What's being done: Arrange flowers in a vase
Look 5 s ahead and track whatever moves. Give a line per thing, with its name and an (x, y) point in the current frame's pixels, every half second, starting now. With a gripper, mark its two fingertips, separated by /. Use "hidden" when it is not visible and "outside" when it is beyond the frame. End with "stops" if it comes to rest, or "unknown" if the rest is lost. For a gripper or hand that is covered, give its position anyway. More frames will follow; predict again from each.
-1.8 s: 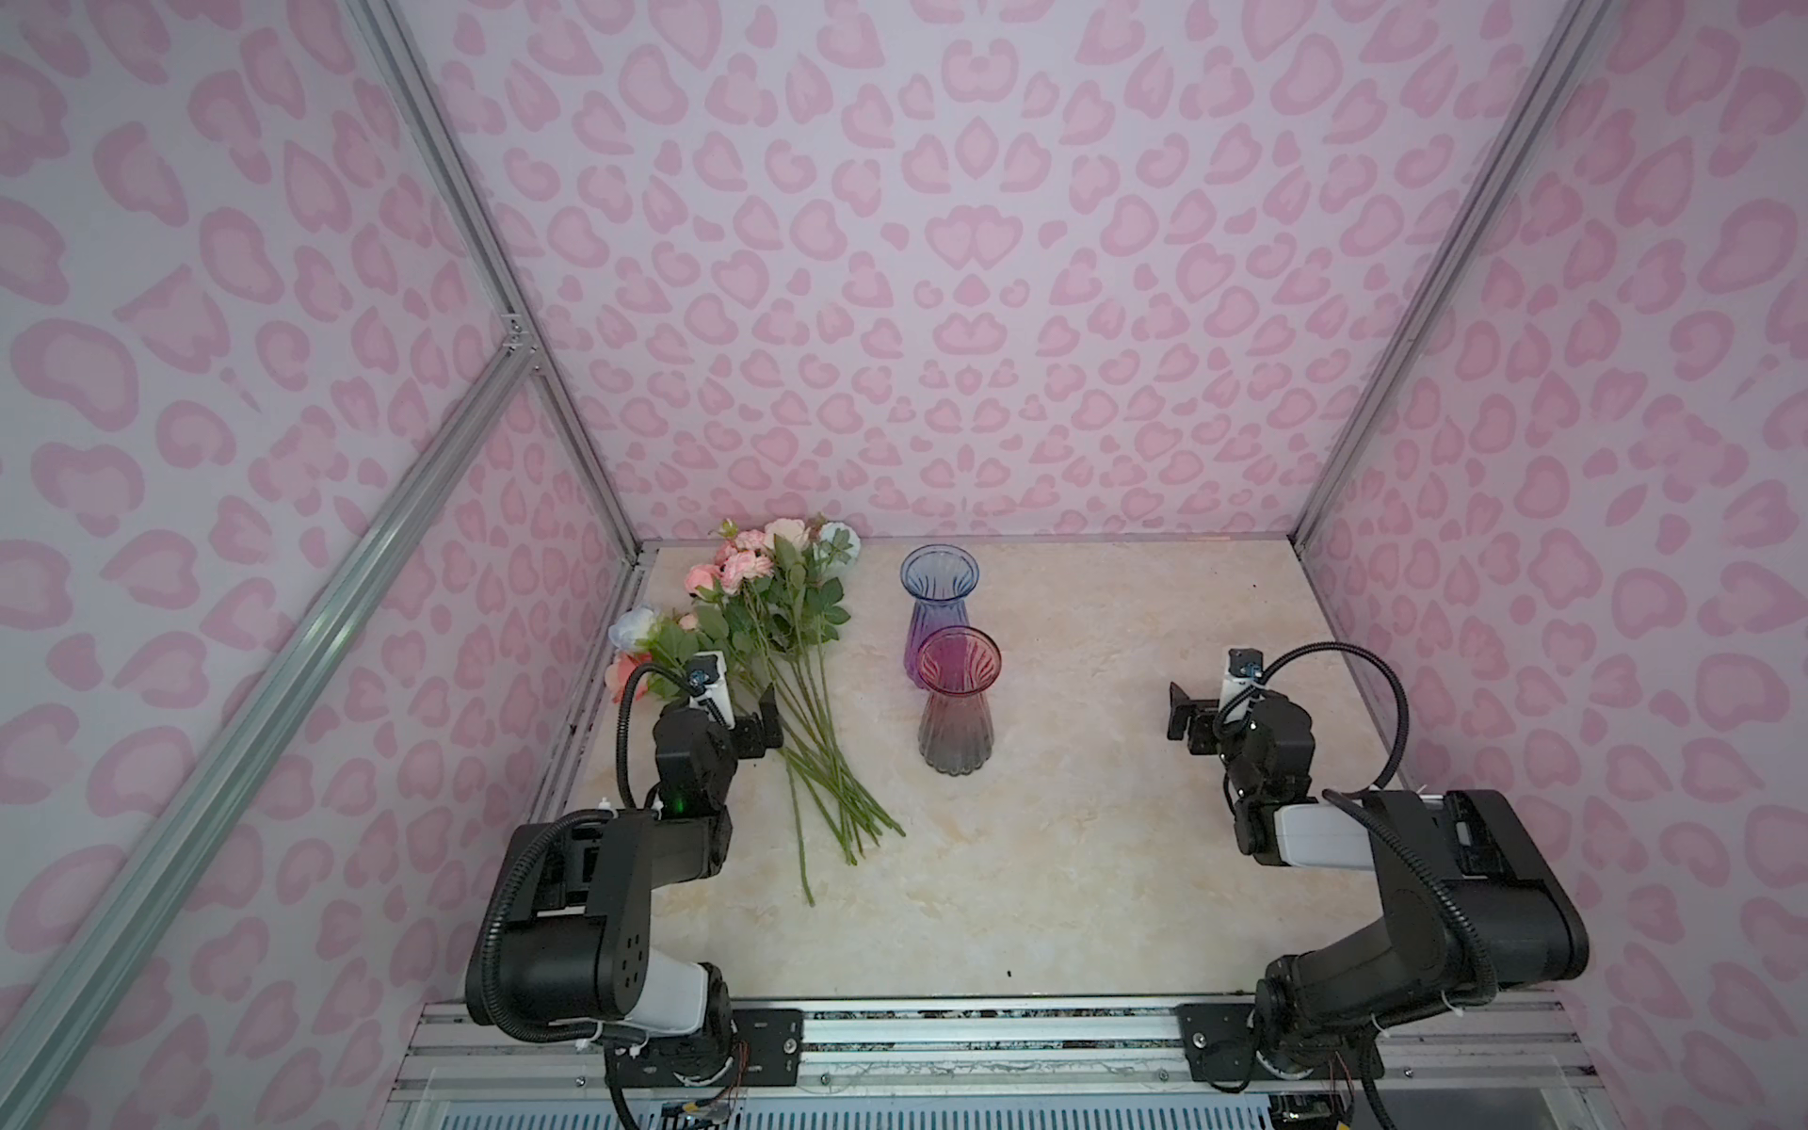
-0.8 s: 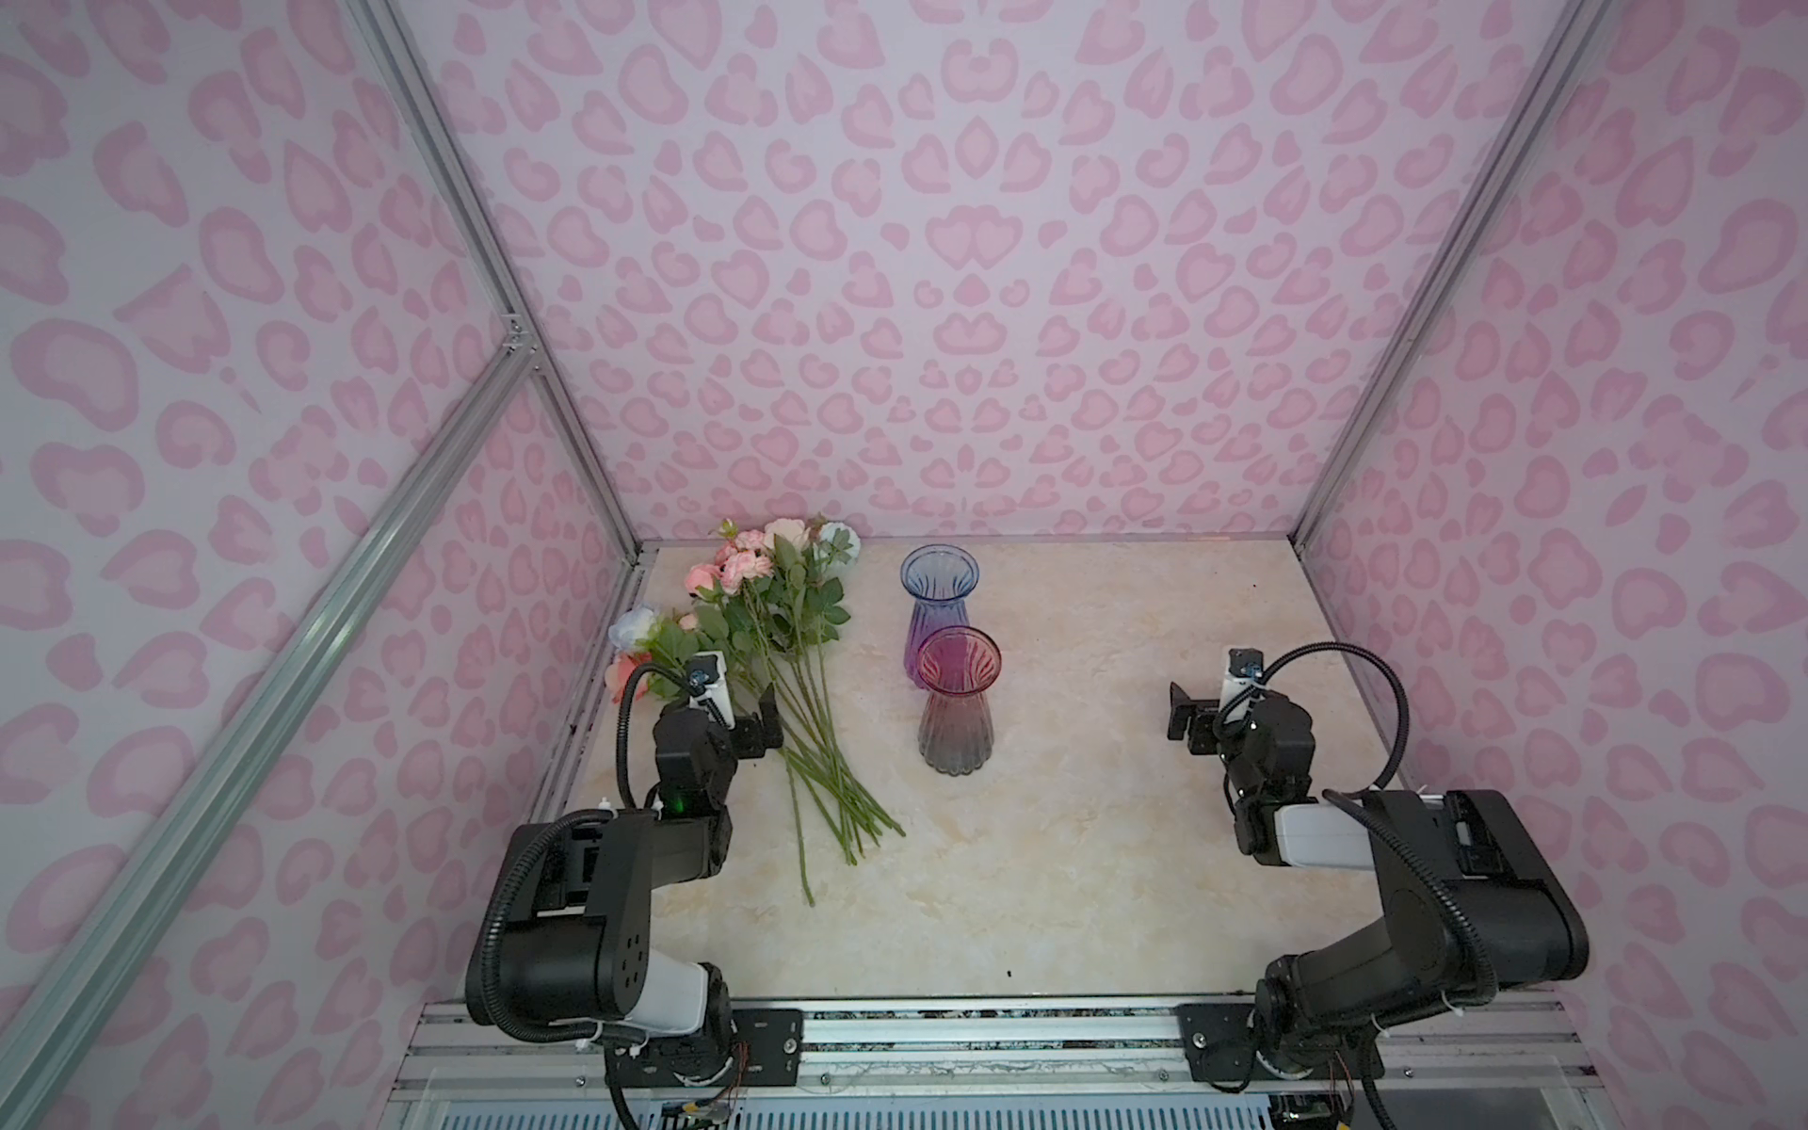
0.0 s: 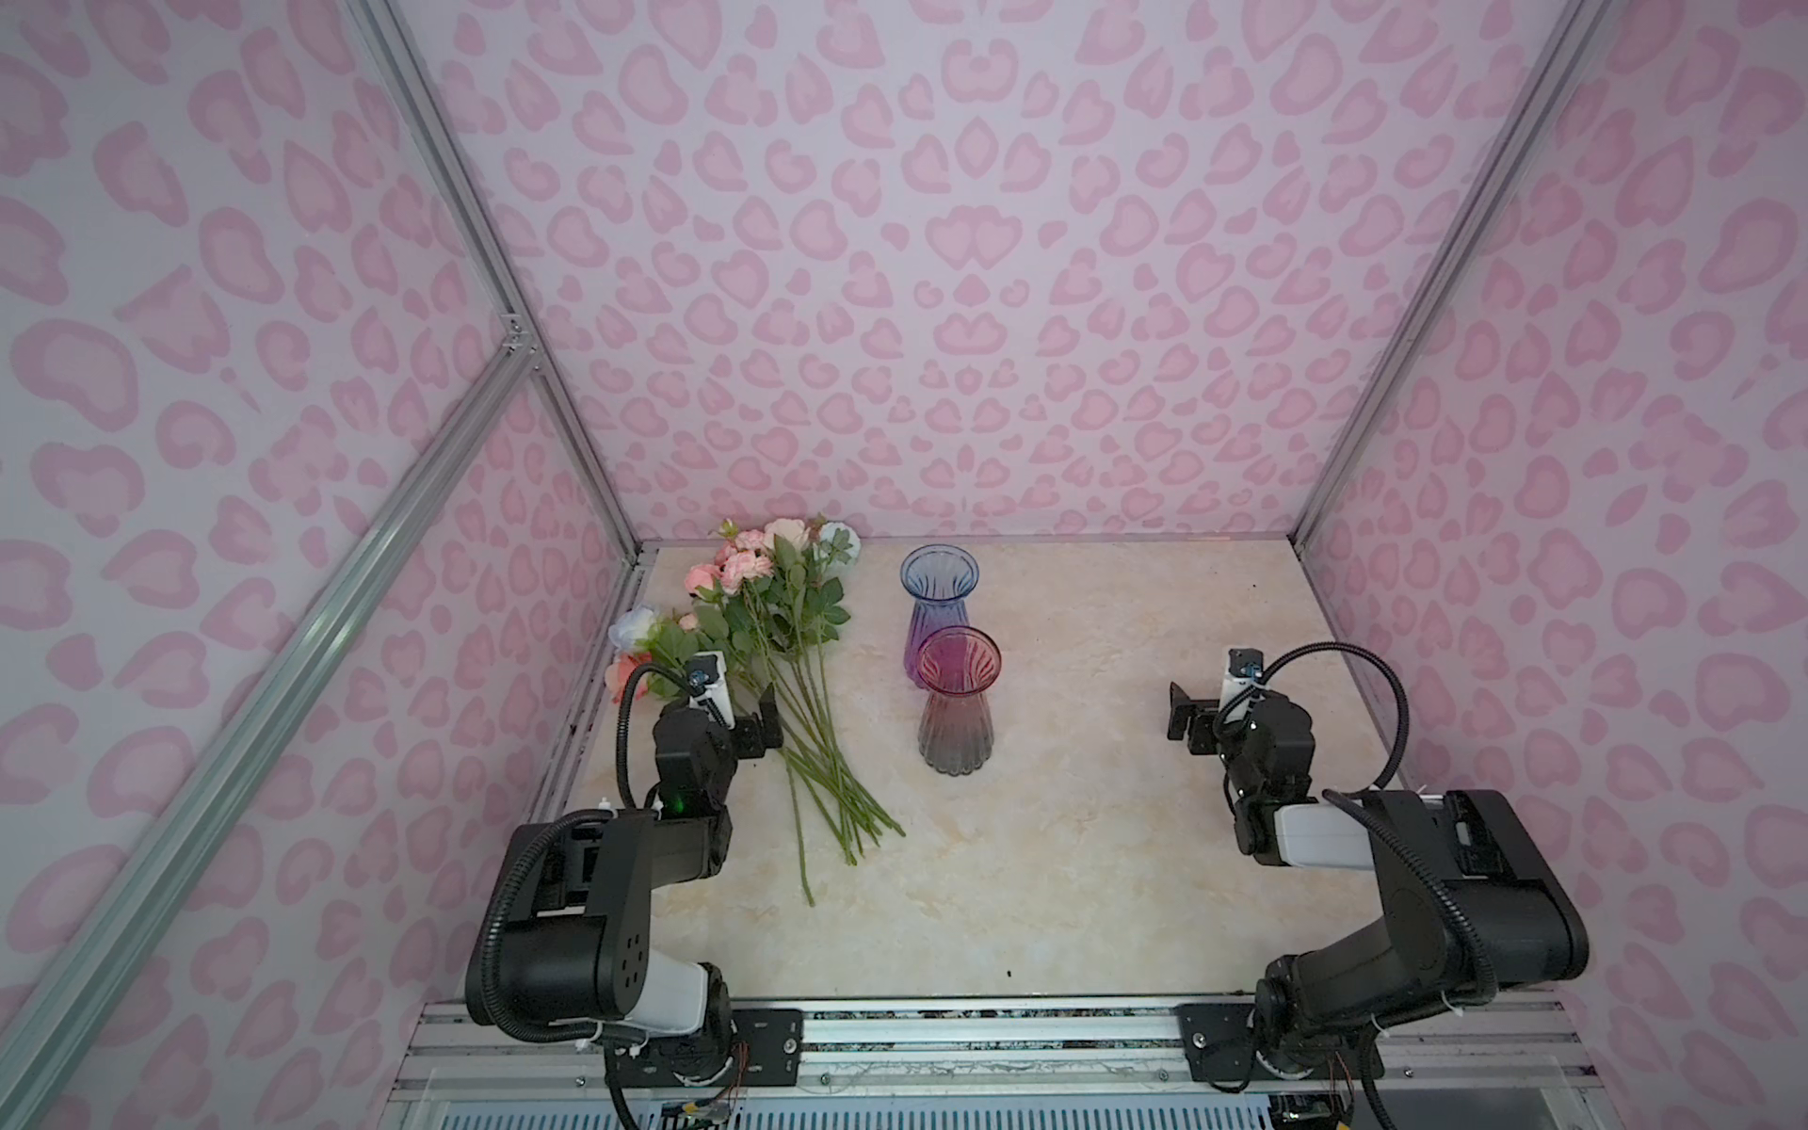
left gripper: (718, 689)/(771, 689) (718, 689)/(771, 689) (718, 689)/(771, 689) (718, 689)/(771, 689) (718, 689)/(771, 689) (718, 689)/(771, 689) (718, 689)/(771, 689) (694, 647)/(750, 647) (666, 619)/(736, 606) (684, 652)/(739, 644) (776, 683)/(820, 681)
right gripper: (1172, 684)/(1223, 686) (1172, 684)/(1223, 686) (1172, 684)/(1223, 686) (1172, 684)/(1223, 686) (1172, 684)/(1223, 686) (1172, 684)/(1223, 686) (1172, 684)/(1223, 686) (1172, 684)/(1223, 686) (1152, 627)/(1205, 630) (1149, 631)/(1198, 634) (1165, 646)/(1213, 649)

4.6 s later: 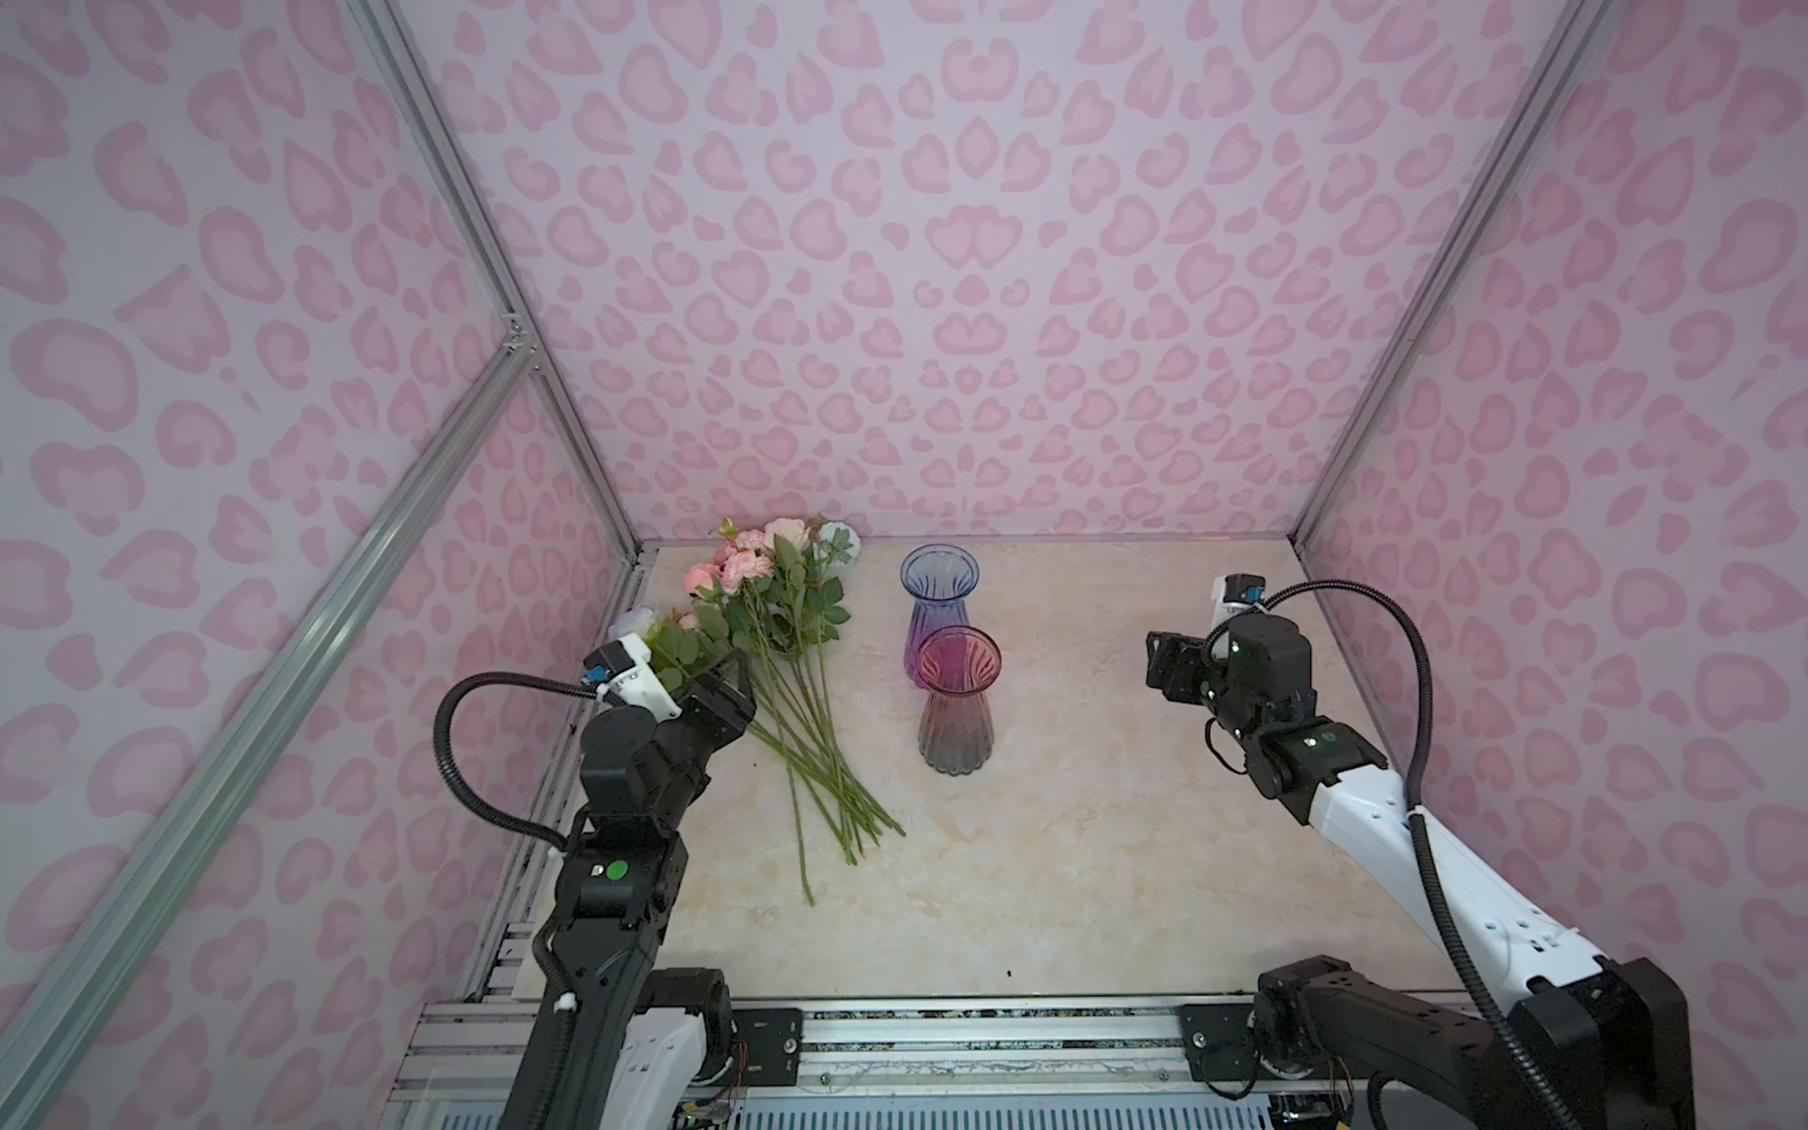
red ribbed glass vase: (958, 701) (958, 701) (959, 701) (977, 703) (994, 706) stops
pink peony stem with bud: (766, 672) (766, 672) (766, 672) (766, 672) (766, 672) (766, 672) (766, 672) (766, 672) (757, 638) (734, 590) (783, 467)
left gripper: (689, 661)/(740, 655) (797, 689)/(840, 687) (863, 705)/(899, 703) (903, 718)/(932, 715) (889, 701)/(921, 698) (801, 646)/(841, 641) (778, 649)/(812, 647) (754, 653)/(783, 653) (760, 624)/(771, 624) (740, 593)/(751, 593) (806, 543)/(817, 547)
right gripper: (1150, 636)/(1198, 638) (1169, 648)/(1217, 651) (1184, 656)/(1232, 661) (1191, 658)/(1239, 664) (1190, 656)/(1238, 662) (1177, 651)/(1225, 656) (1161, 653)/(1207, 659) (1144, 655)/(1189, 661) (1144, 655)/(1189, 658) (1130, 655)/(1172, 658) (1113, 675)/(1155, 666)

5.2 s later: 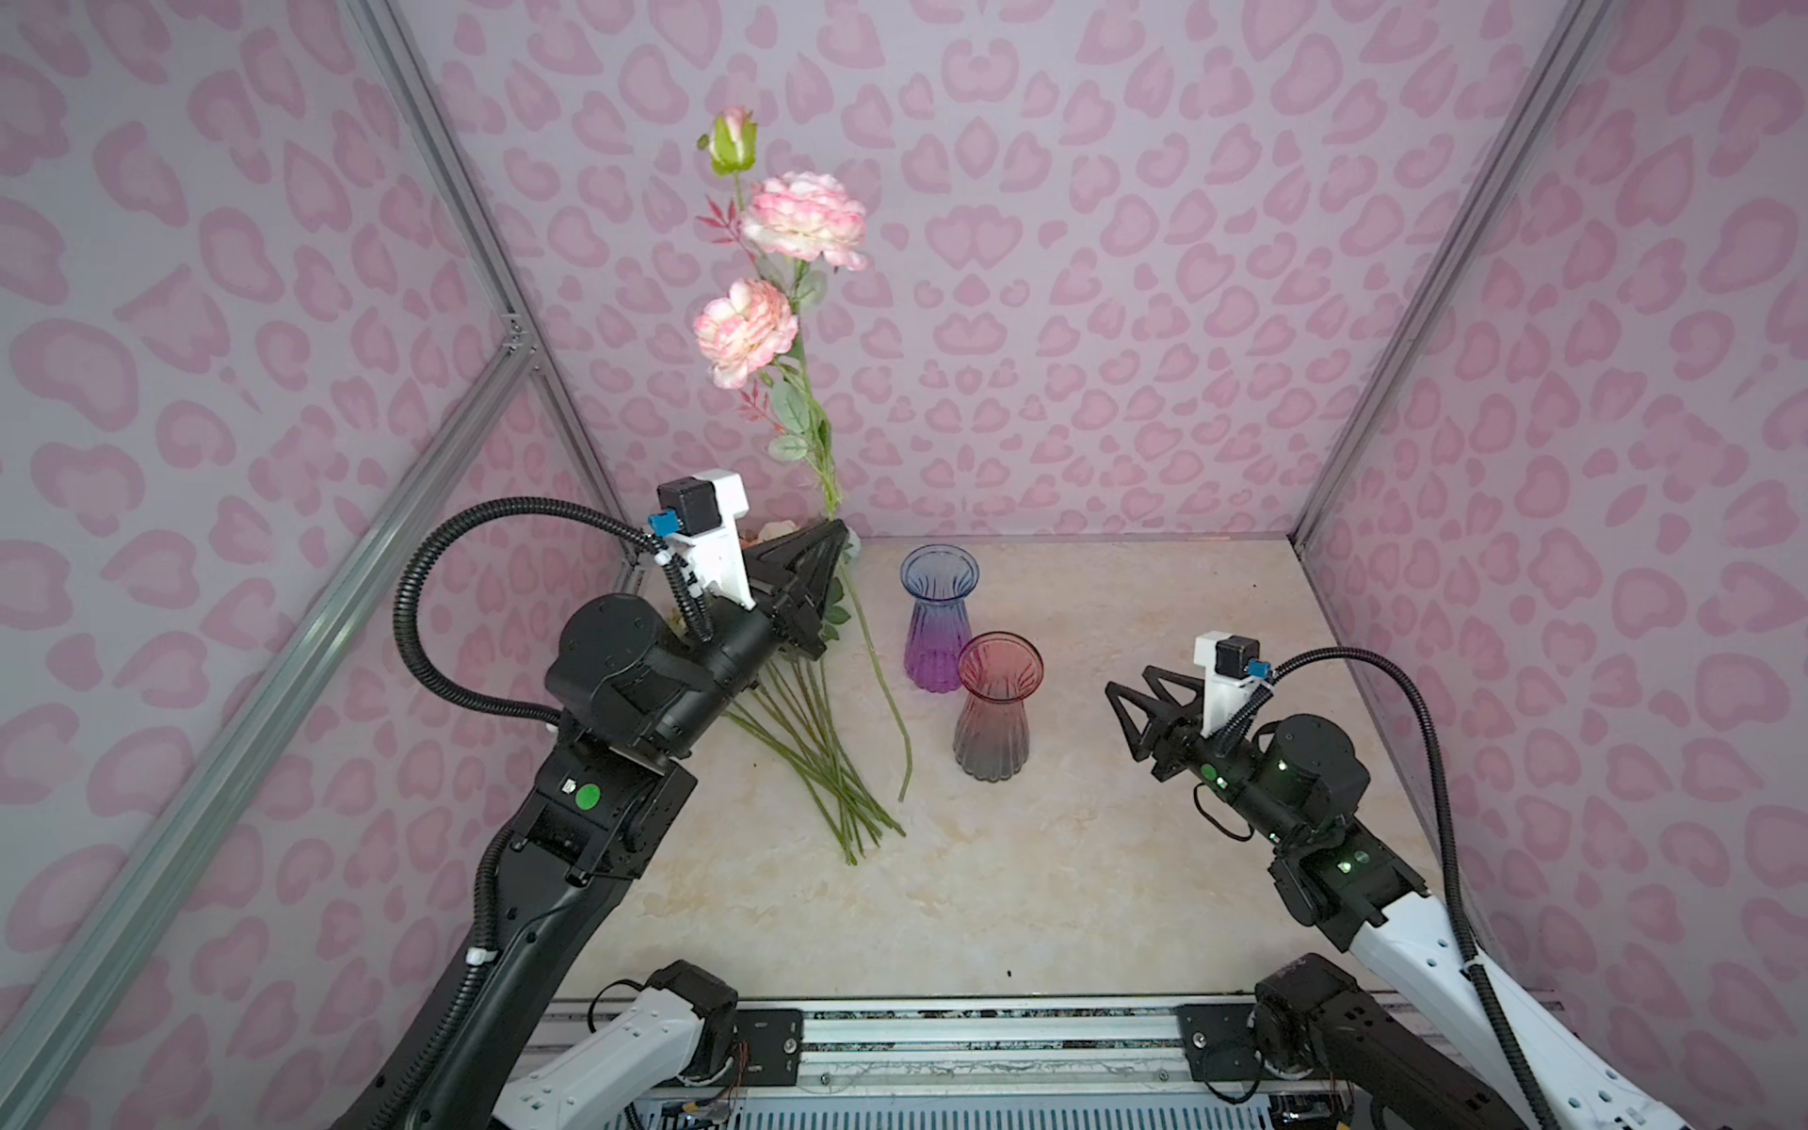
pink peony stem with bud: (805, 410) (720, 246) (865, 318) (928, 431) (963, 520) (936, 539) (899, 542) (881, 541) stops
left gripper: (836, 520)/(848, 525) (828, 393)/(842, 398) (918, 453)/(929, 459) (951, 527)/(963, 533) (978, 600)/(991, 604) (964, 619)/(986, 620) (941, 621)/(978, 625) (924, 631)/(968, 637) (876, 649)/(920, 654) (791, 673)/(834, 674) (768, 671)/(805, 670)

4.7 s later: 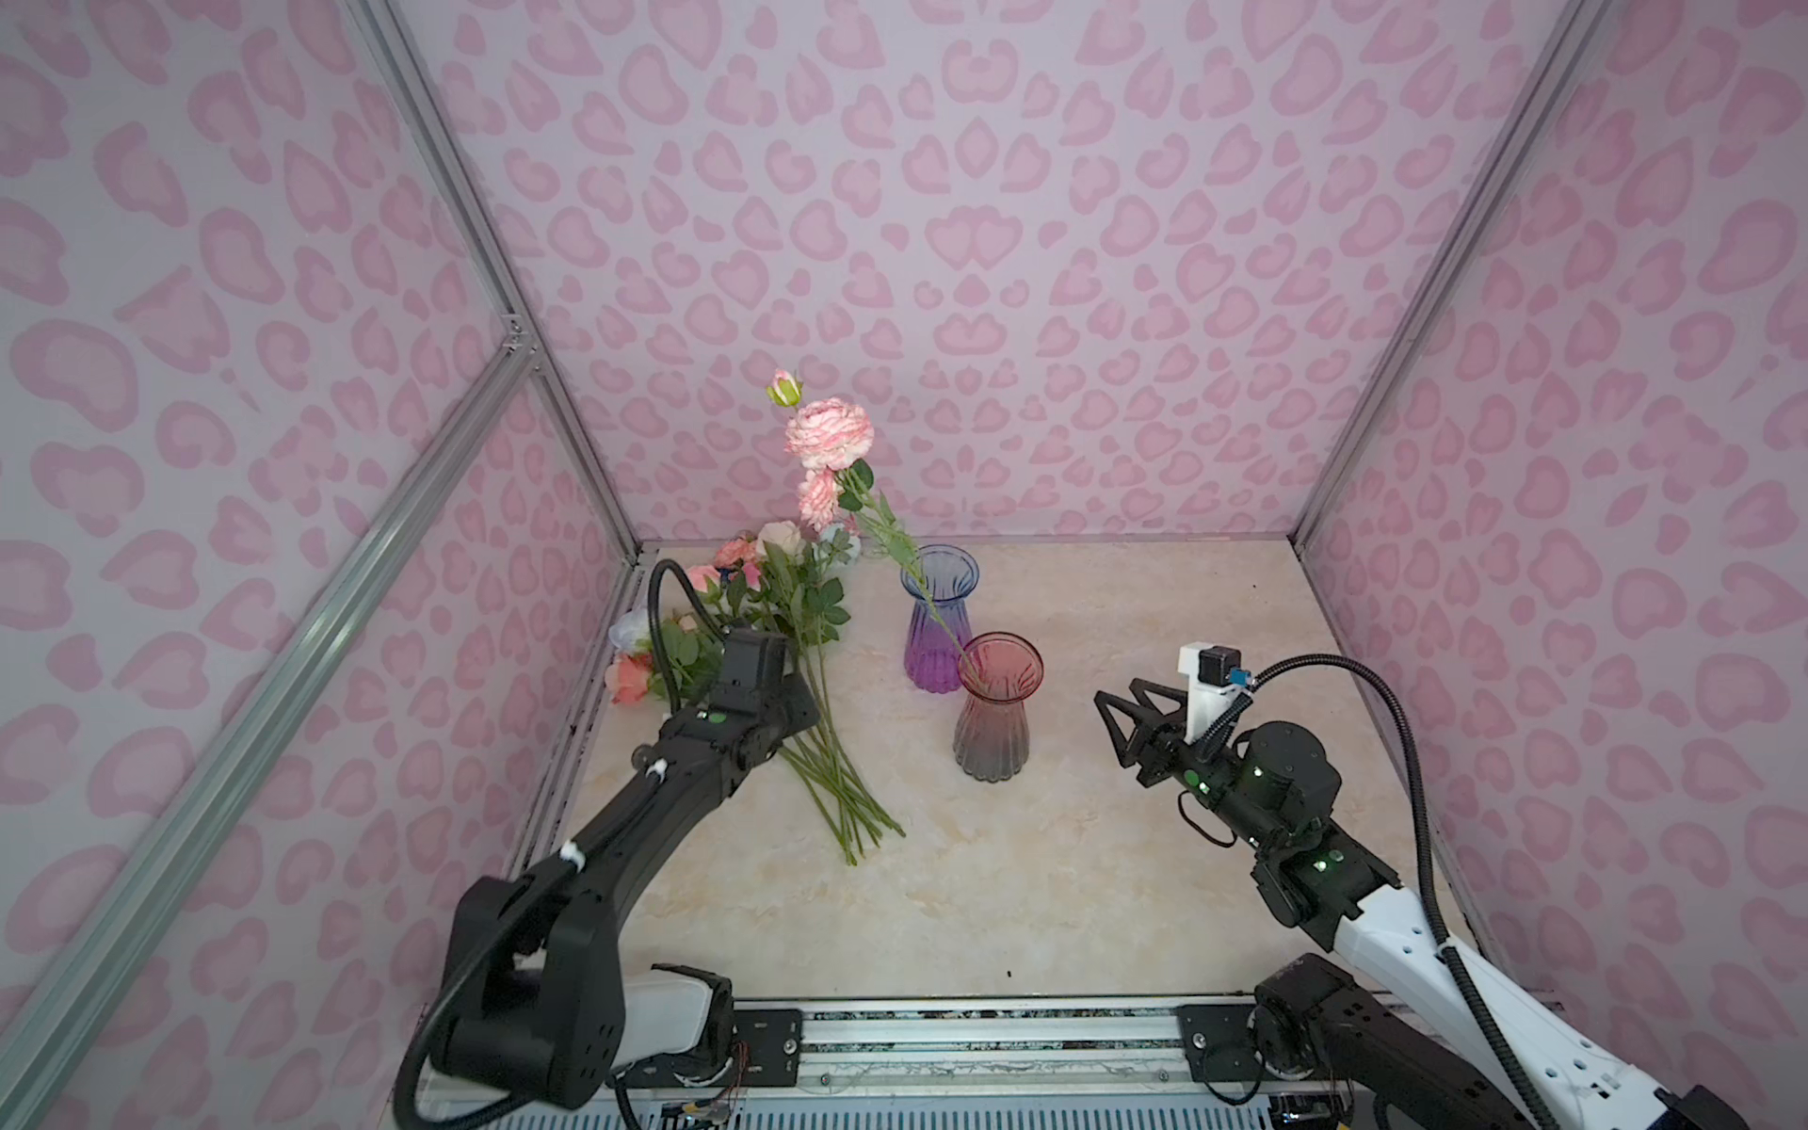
left gripper: (763, 681)/(805, 681) (770, 666)/(805, 665) (778, 650)/(805, 648) (785, 626)/(802, 624) (785, 606)/(797, 606) (781, 621)/(800, 620) (785, 653)/(816, 651) (765, 676)/(802, 671) (732, 698)/(768, 692) stops

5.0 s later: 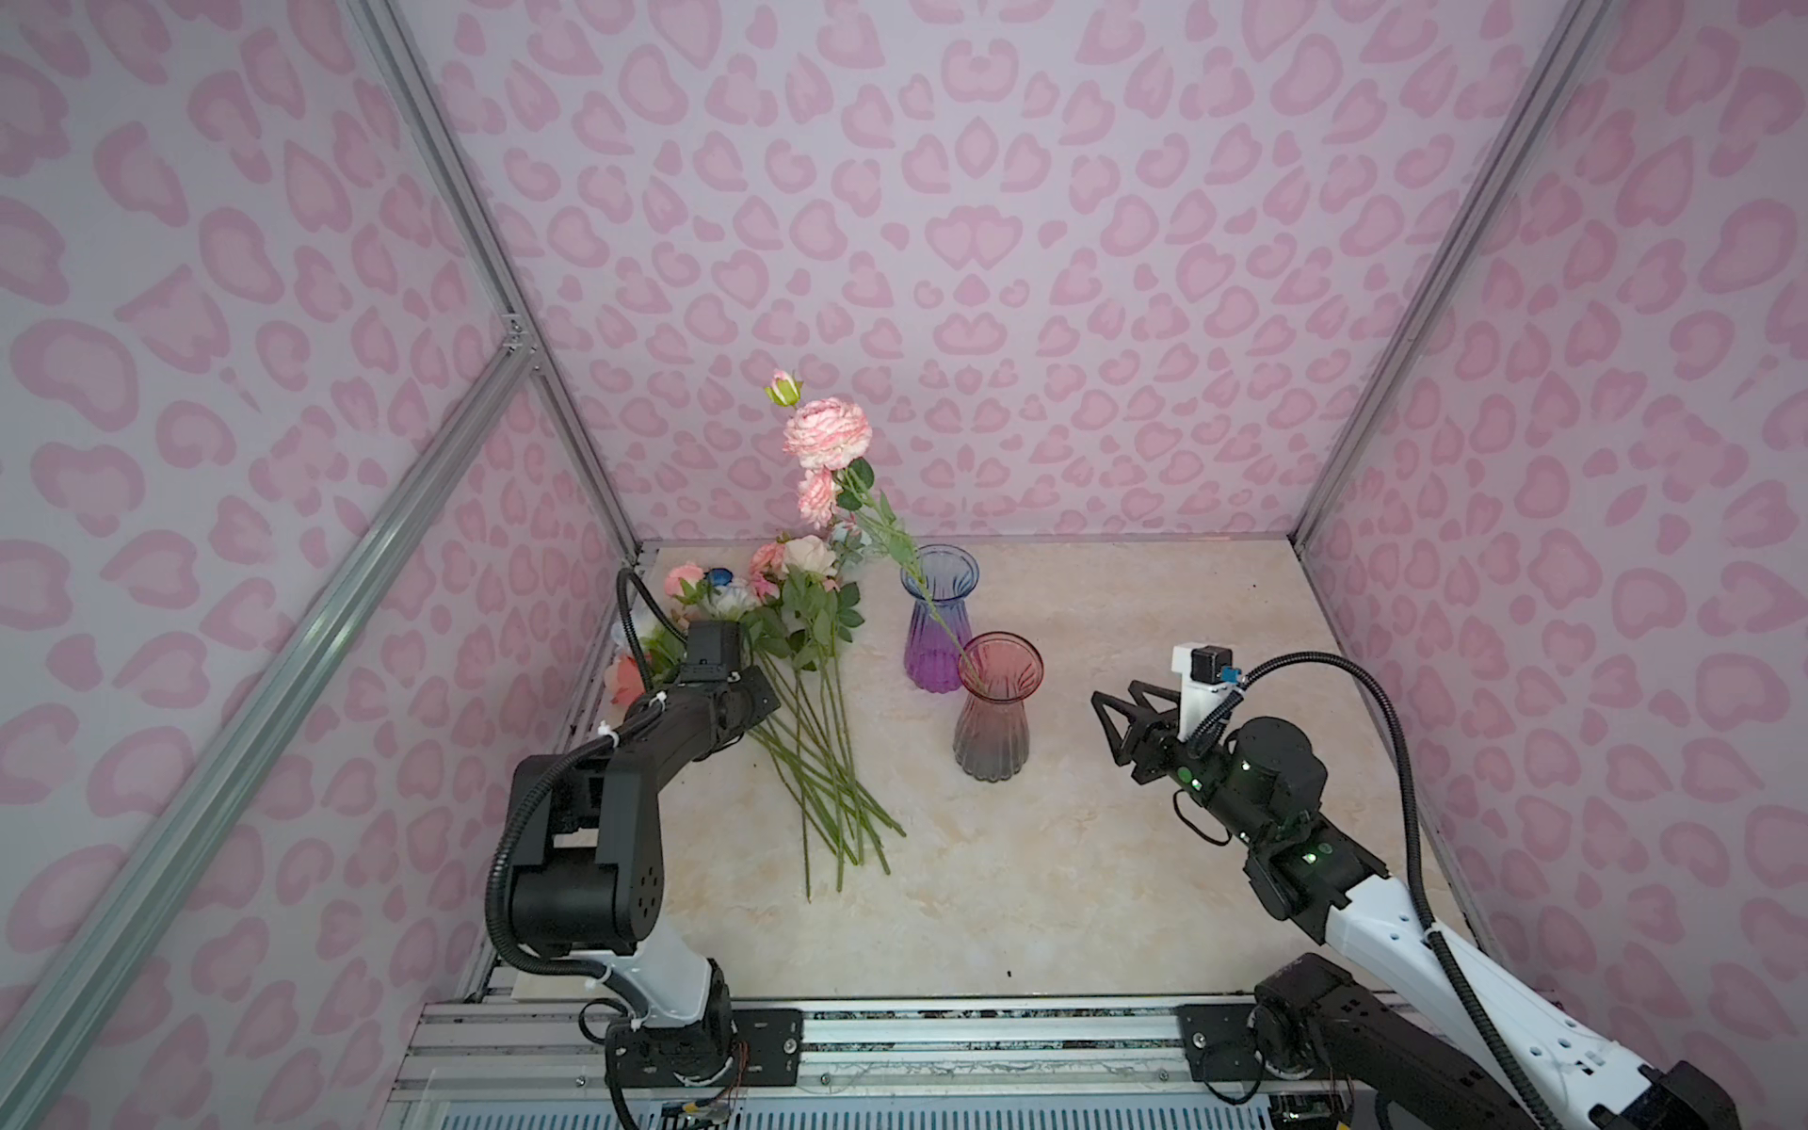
pink rose: (743, 709) (665, 606) (655, 508) (964, 445) (1081, 418) (1098, 459) (1058, 543) (1026, 593) (1047, 629) (1084, 658) (1093, 654)
left gripper: (746, 695)/(757, 692) (690, 641)/(701, 639) (701, 590)/(715, 590) (960, 553)/(971, 560) (1065, 494)/(1076, 500) (1056, 530)/(1068, 536) (1036, 566)/(1048, 571) (996, 572)/(1041, 581) (885, 597)/(949, 603) (719, 671)/(774, 672) (729, 662)/(776, 659)

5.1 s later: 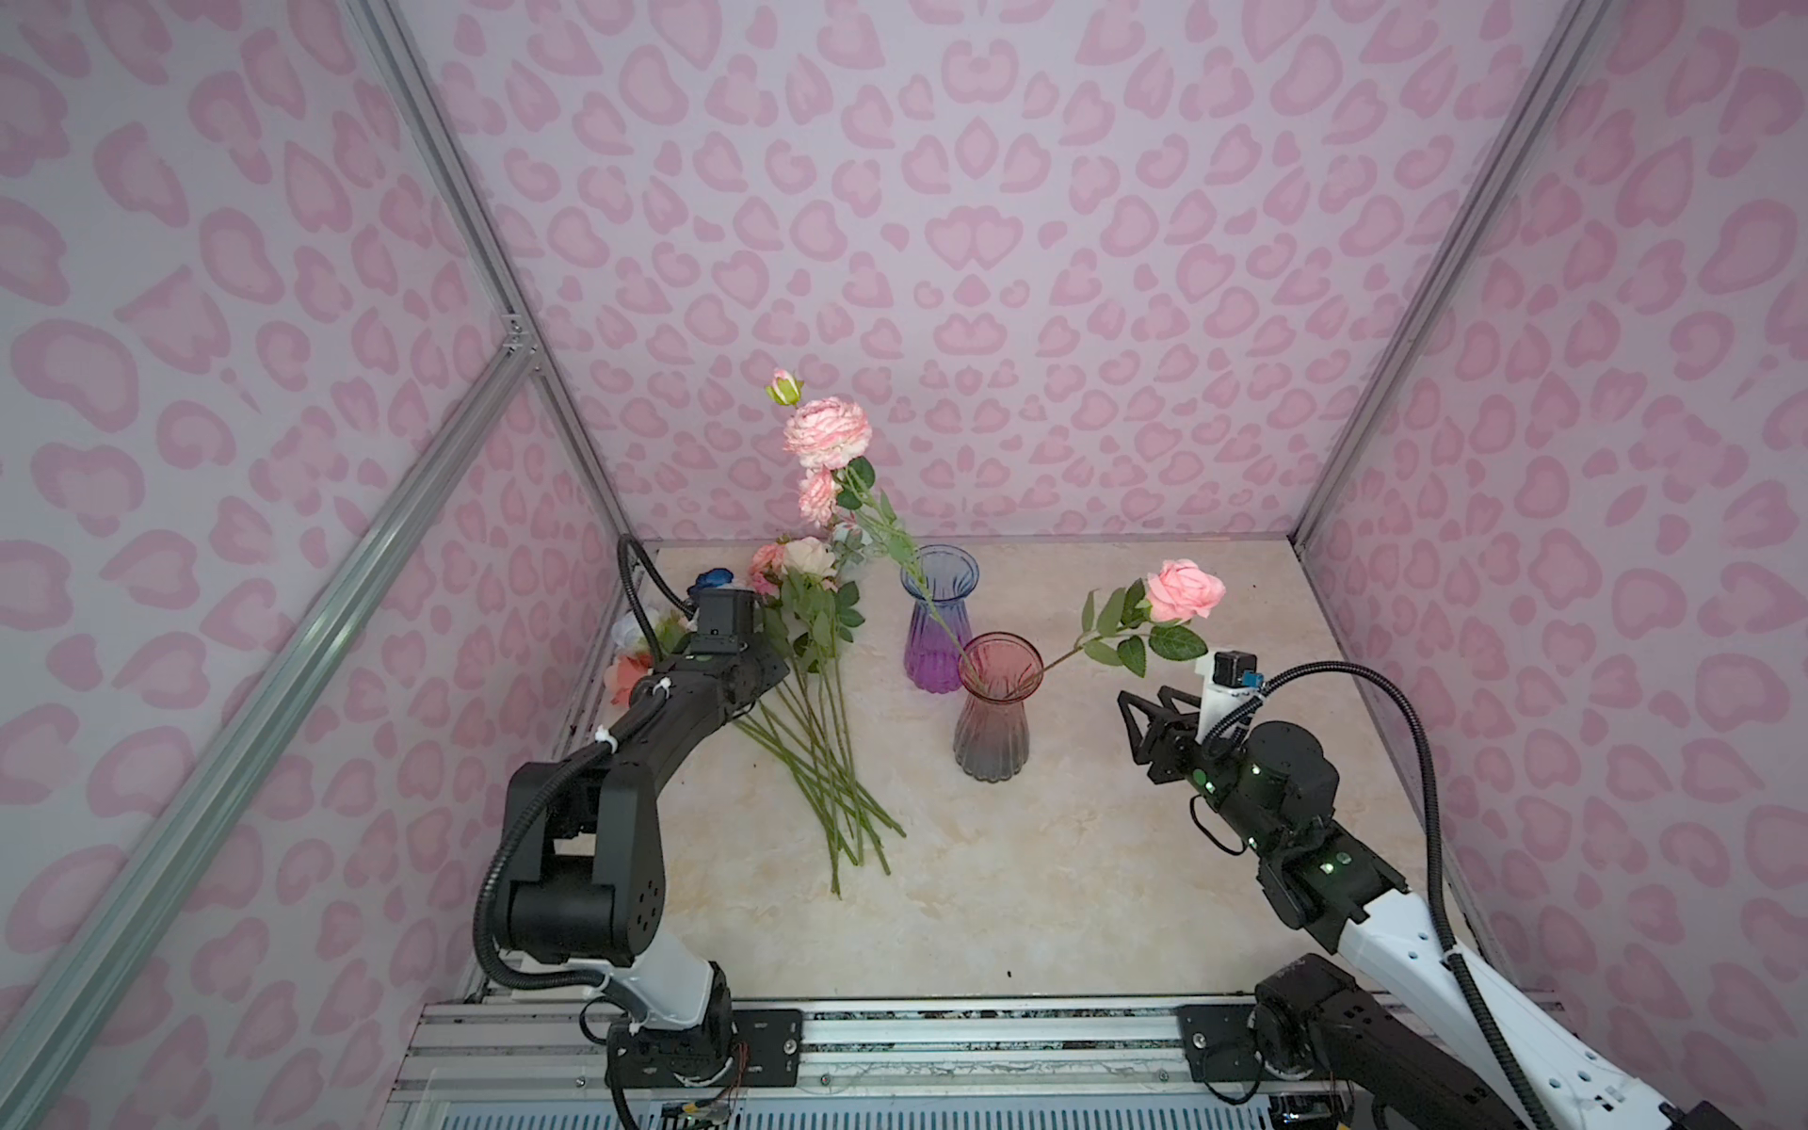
white and pale blue rose: (780, 726) (780, 726) (782, 681) (714, 594) (705, 548) (856, 525) (1019, 477) (1045, 500) (1037, 539) (1029, 573) (1023, 602)
cream rose: (825, 689) (825, 689) (835, 681) (876, 699) stops
left gripper: (734, 658)/(780, 655) (742, 690)/(774, 685) (764, 645)/(777, 642) (713, 578)/(724, 575) (713, 568)/(726, 569) (852, 571)/(865, 577) (1004, 511)/(1015, 518) (1019, 545)/(1031, 550) (950, 582)/(974, 585) (863, 605)/(903, 605) (788, 624)/(842, 621)
right gripper: (1119, 692)/(1161, 686) (1113, 692)/(1156, 686) (1113, 692)/(1155, 686) (1116, 689)/(1158, 684) (1133, 689)/(1175, 682) (1137, 725)/(1176, 713) stops

